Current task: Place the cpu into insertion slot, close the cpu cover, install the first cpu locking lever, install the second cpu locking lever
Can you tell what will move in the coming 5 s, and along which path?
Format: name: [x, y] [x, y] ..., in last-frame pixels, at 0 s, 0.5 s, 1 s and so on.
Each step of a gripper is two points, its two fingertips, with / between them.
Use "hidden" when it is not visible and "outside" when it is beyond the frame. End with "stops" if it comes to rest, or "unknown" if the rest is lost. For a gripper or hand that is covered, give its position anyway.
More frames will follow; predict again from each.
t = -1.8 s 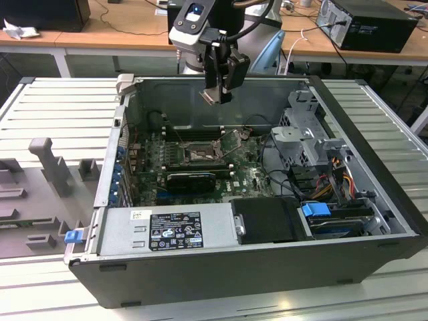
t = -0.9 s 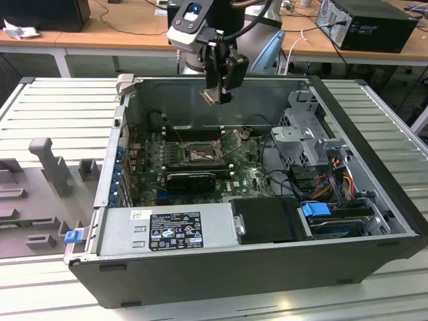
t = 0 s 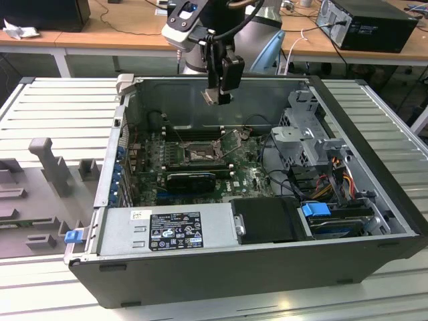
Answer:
silver CPU chip: [217, 96] [217, 97] [217, 98] [217, 100] [217, 102] [217, 104] [216, 105] [216, 107] [216, 108] [215, 111] [215, 112]
gripper: [223, 104]/[214, 90] [222, 104]/[215, 91] [222, 105]/[215, 92] [222, 107]/[214, 93] [222, 109]/[214, 95] [222, 110]/[214, 97] [221, 112]/[214, 99] [221, 114]/[214, 100] [221, 115]/[214, 102] [221, 118]/[214, 104] [221, 119]/[213, 106]

